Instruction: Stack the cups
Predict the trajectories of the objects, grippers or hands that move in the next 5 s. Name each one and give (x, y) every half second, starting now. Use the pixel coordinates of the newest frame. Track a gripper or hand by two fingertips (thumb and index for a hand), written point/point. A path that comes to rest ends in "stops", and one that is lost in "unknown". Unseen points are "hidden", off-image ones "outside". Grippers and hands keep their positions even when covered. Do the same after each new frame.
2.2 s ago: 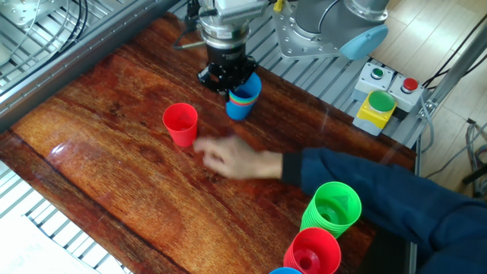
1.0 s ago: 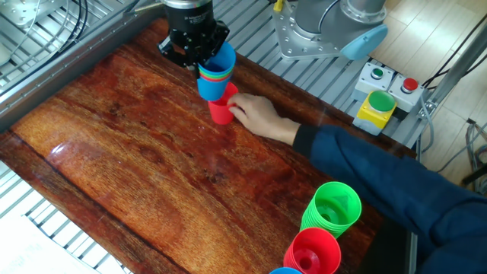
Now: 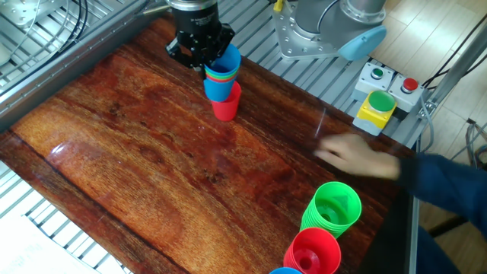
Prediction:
red plastic cup: (226, 100) (225, 100) (224, 99) (224, 93) (220, 82) (218, 82) stops
stack of blue, green and red cups: (221, 72) (226, 72) (228, 73) (223, 72) (217, 61) (214, 60) stops
human hand: (315, 153)/(320, 144) (330, 169)/(337, 162) stops
gripper: (206, 75)/(206, 75) (213, 75)/(213, 75) (219, 75)/(212, 77) (222, 76)/(211, 80) (221, 78)/(211, 81) (218, 78)/(209, 81) (211, 75)/(204, 77) (197, 72)/(197, 73) (192, 64)/(191, 64) (192, 61)/(191, 61) (192, 60)/(191, 60)

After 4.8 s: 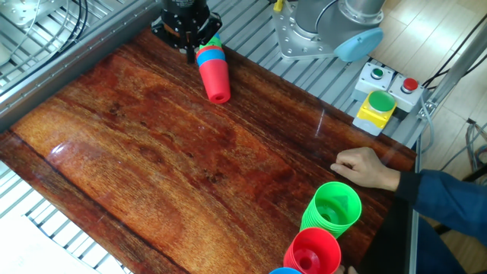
red plastic cup: (215, 81) (215, 81) (215, 81) (215, 81) (215, 81) (215, 81) (216, 81) (243, 85) (227, 119) (182, 133) (168, 141)
stack of blue, green and red cups: (211, 58) (211, 58) (211, 58) (211, 58) (211, 58) (207, 58) (191, 58) (240, 65) (221, 106) (162, 126) (142, 137)
human hand: (331, 167)/(337, 161) (331, 167)/(337, 161) (330, 167)/(337, 161) (330, 167)/(336, 161) (287, 128)/(286, 111) (209, 86)/(231, 57) (212, 91)/(224, 62) (243, 92)/(255, 72) (224, 134)/(236, 97) (223, 147)/(218, 120) (174, 155)/(171, 124)
gripper: (192, 60)/(192, 60) (192, 59)/(191, 59) (195, 57)/(194, 57) (193, 54)/(193, 54) (183, 42)/(182, 42) (182, 39)/(181, 39) (184, 41)/(184, 41) (185, 42)/(185, 42) (186, 43)/(185, 43) (185, 45)/(185, 46) (188, 48)/(188, 48)

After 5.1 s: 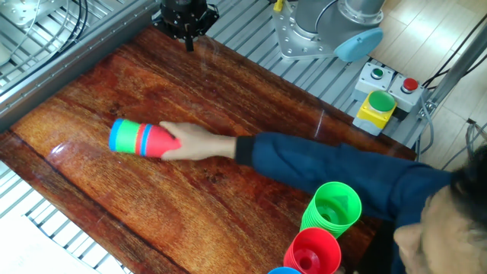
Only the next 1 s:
red plastic cup: (167, 142) (207, 131) (212, 132)
stack of blue, green and red cups: (140, 139) (199, 120) (210, 120)
human hand: (162, 157)/(160, 123) (205, 145)/(212, 107) (230, 142)/(226, 110)

